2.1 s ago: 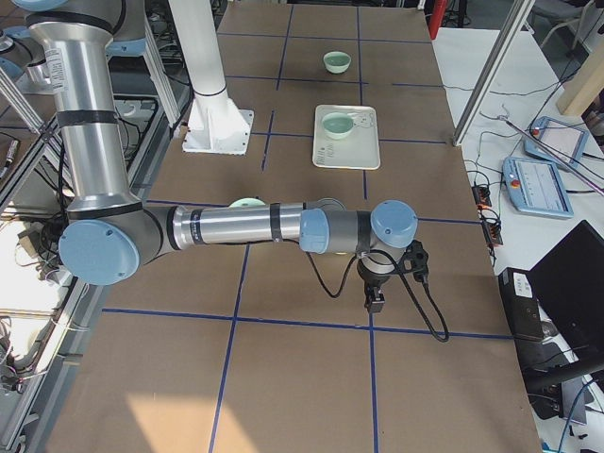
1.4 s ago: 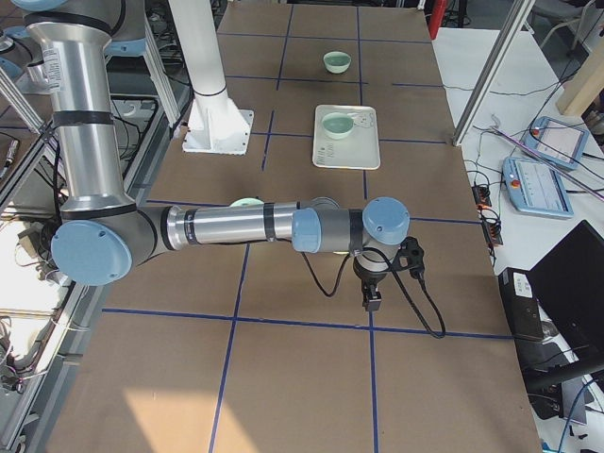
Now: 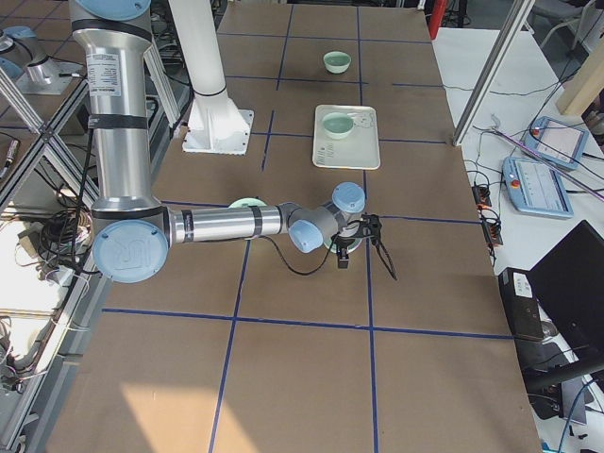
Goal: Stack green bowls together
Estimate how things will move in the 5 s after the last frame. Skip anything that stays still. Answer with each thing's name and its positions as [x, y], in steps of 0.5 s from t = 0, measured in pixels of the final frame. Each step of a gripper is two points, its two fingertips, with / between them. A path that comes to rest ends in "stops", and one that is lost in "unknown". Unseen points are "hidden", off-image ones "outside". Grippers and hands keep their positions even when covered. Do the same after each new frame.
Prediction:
light green bowl: [343, 239] [343, 239] [350, 209] [350, 165] [343, 126] [339, 119] stops
right gripper: [343, 268]/[343, 259] [347, 260]/[347, 252] [348, 228]/[348, 222] [343, 182]/[343, 178] [333, 140]/[334, 136] [329, 129]/[330, 125] [328, 125]/[329, 121] [328, 127]/[329, 122] [330, 129]/[331, 124] [332, 131]/[333, 125] [334, 134]/[335, 129]

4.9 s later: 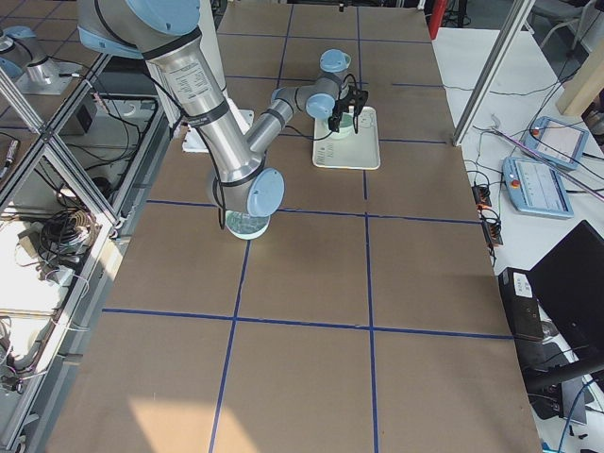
light green bowl: [337, 62] [337, 62] [337, 62] [339, 62] [344, 61] [342, 80] [338, 103] [338, 109] [338, 112] stops
right gripper: [333, 132]/[334, 126] [336, 146]/[337, 140] [338, 159]/[339, 153] [341, 167]/[342, 161] [343, 169]/[344, 163] [347, 178]/[348, 172] [351, 189]/[352, 182] [352, 190]/[353, 184] [352, 190]/[353, 183] [352, 190]/[353, 183] [361, 205]/[362, 199]
left gripper: [341, 12]/[341, 8] [339, 31]/[339, 26] [337, 49]/[337, 44] [338, 58]/[338, 54] [343, 57]/[343, 53] [341, 75]/[341, 71] [337, 99]/[337, 95] [336, 104]/[336, 101] [337, 106]/[337, 102] [337, 108]/[337, 104] [339, 94]/[339, 90]

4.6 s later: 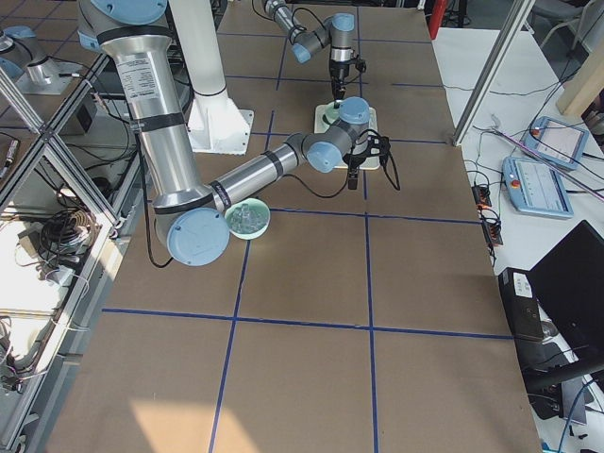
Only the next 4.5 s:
right gripper: [352, 190]/[353, 183] [365, 211]/[365, 204] [377, 232]/[378, 225] [395, 267]/[393, 261] [416, 292]/[409, 288] [414, 281]/[404, 277] [405, 274]/[395, 272] [399, 280]/[390, 277] [395, 285]/[386, 281] [391, 290]/[381, 286]
left gripper: [337, 109]/[337, 105] [340, 89]/[340, 85] [343, 70]/[343, 65] [346, 40]/[346, 36] outside outside outside outside outside outside

